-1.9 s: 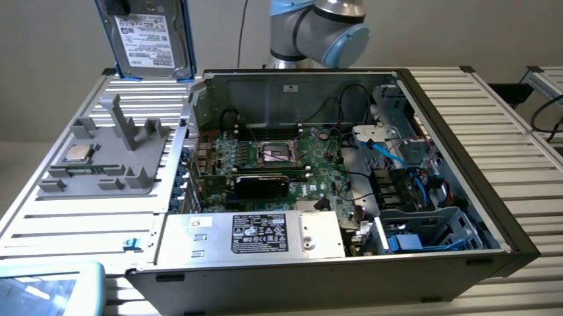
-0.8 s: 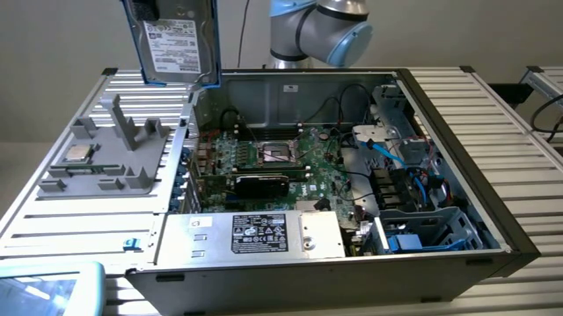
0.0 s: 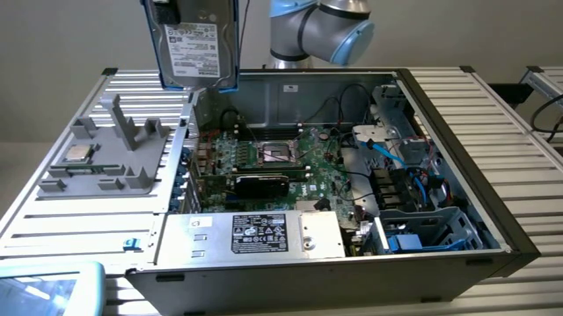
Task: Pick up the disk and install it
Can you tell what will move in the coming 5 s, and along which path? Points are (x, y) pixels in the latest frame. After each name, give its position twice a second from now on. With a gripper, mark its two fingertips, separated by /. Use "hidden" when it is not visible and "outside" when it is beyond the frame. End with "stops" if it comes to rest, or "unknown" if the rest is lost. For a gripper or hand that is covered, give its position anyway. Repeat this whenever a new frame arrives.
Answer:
hard disk in blue caddy: (193, 32) (205, 34) (220, 37) (233, 39) (248, 41) (264, 43) (282, 46) (301, 48) (314, 50) (325, 53) (335, 55)
gripper: (173, 16)/(168, 25) (186, 18)/(182, 27) (200, 19)/(197, 29) (215, 21)/(212, 31) (230, 23)/(228, 33) (244, 25)/(243, 35) (259, 28)/(260, 38) (275, 30)/(276, 40) (289, 32)/(291, 42) (299, 33)/(301, 44) (306, 36)/(309, 46)

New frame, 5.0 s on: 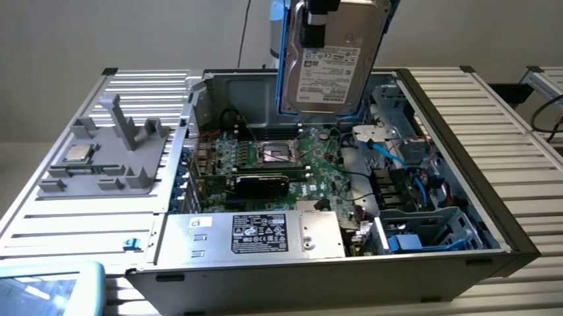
hard disk in blue caddy: (335, 55) (345, 57) (356, 60) (372, 64) (388, 67) (405, 70) (422, 74) (439, 79) (455, 85) (471, 92) (486, 99)
gripper: (306, 36)/(309, 46) (315, 38)/(319, 49) (325, 40)/(330, 52) (340, 44)/(345, 55) (355, 46)/(362, 58) (372, 49)/(380, 61) (389, 52)/(399, 65) (406, 55)/(417, 69) (420, 61)/(432, 75) (434, 67)/(449, 83) (451, 75)/(467, 92)

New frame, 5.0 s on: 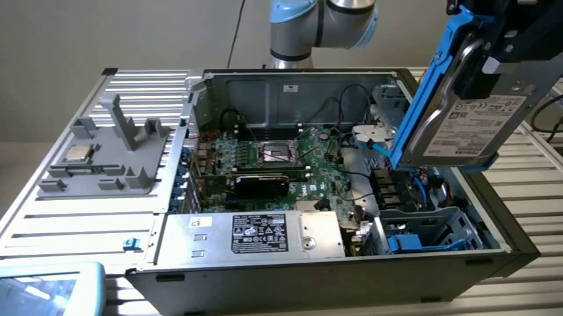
hard disk in blue caddy: (486, 99) (494, 104) (501, 108) (508, 112) (516, 117) (514, 120) (510, 122) (506, 125) (502, 129) (493, 135) (485, 142)
gripper: (451, 75)/(467, 92) (470, 84)/(488, 102) (486, 91)/(507, 110) (490, 92)/(511, 112) (490, 92)/(511, 112) (490, 92)/(511, 112) (487, 92)/(507, 112) (485, 96)/(505, 116) (476, 104)/(495, 124) (469, 111)/(486, 131) (463, 119)/(479, 139)

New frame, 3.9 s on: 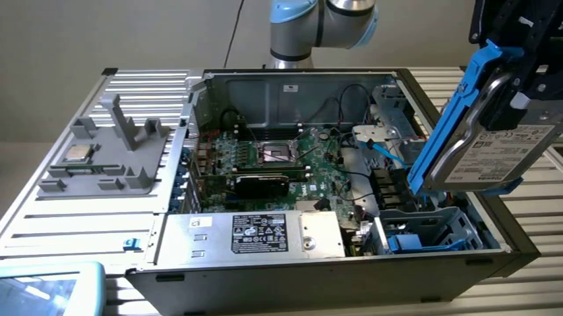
hard disk in blue caddy: (503, 127) (495, 134) (487, 140) (479, 147) (471, 154) (466, 160) (460, 167) (456, 173) (454, 174) (451, 175) (450, 176)
gripper: (478, 103)/(497, 123) (470, 110)/(488, 130) (464, 118)/(481, 138) (459, 125)/(475, 146) (455, 134)/(470, 154) (451, 142)/(465, 162) (447, 149)/(461, 170) (443, 156)/(456, 176) (441, 156)/(454, 177) (439, 157)/(452, 178) (437, 158)/(449, 178)

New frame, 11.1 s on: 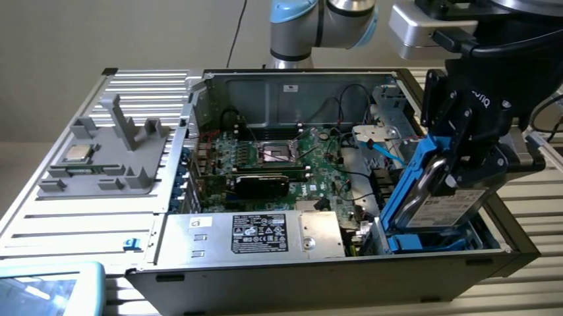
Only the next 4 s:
hard disk in blue caddy: (442, 188) (441, 189) (440, 190) (439, 191) (439, 191) (438, 192) (431, 205) (415, 235) (412, 241)

